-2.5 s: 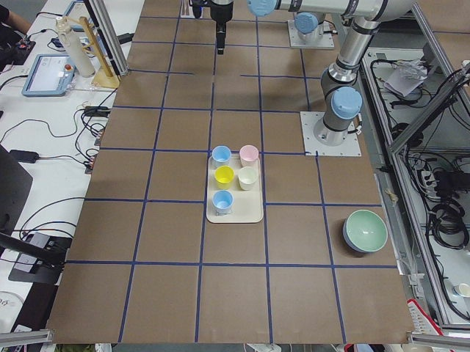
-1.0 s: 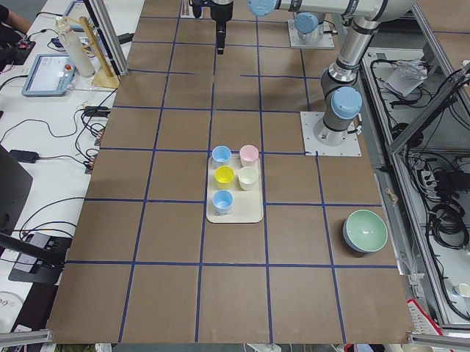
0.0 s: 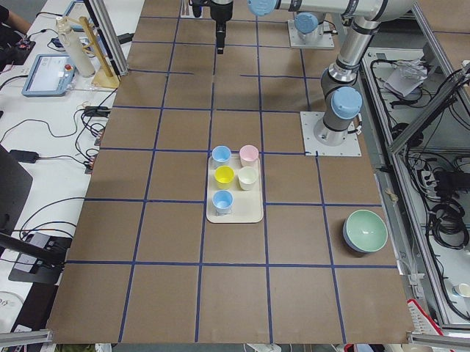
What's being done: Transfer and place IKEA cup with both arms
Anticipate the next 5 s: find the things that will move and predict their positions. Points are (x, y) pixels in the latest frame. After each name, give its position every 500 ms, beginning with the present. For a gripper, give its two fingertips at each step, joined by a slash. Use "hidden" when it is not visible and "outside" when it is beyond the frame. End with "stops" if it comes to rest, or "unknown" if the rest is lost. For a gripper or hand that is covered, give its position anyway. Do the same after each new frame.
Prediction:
robot's left gripper: (220, 54)/(220, 39) (220, 54)/(220, 39) (220, 54)/(220, 39) (220, 57)/(219, 40) (218, 56)/(215, 34) (216, 55)/(212, 31) (211, 33)/(206, 7) (213, 8)/outside outside outside outside
robot's right gripper: outside outside outside outside (209, 4)/outside (213, 6)/(215, 9) outside/(217, 0) outside outside/(218, 0) outside/(221, 2) outside/(222, 2)

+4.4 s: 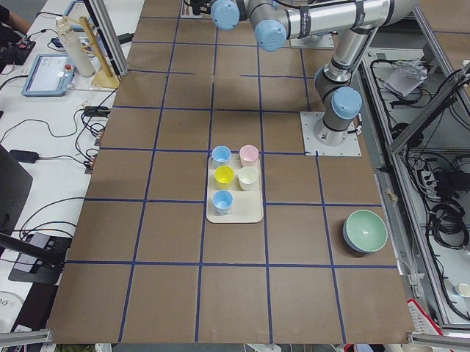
grey plastic cup: hidden hidden hidden hidden hidden hidden (226, 109) (232, 132) (241, 167) (248, 196) (253, 202)
robot's left gripper: outside outside outside outside outside (215, 39)/(215, 39) (224, 93)/(224, 92) (244, 147)/(244, 146) (248, 182)/(248, 181) (248, 189)/(248, 188) (248, 196)/(248, 192)
robot's right gripper: outside/(220, 1) outside/(222, 2) outside/(222, 2) outside/(222, 3) outside outside outside/(221, 2) outside outside stops

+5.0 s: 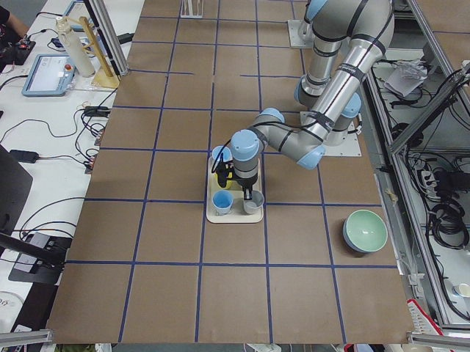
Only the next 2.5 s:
robot's left gripper: (248, 195)/(248, 193) (252, 199)/(251, 180) (257, 172)/(255, 150) (246, 118)/(244, 100) (239, 78)/(236, 63) (233, 63)/(230, 48)

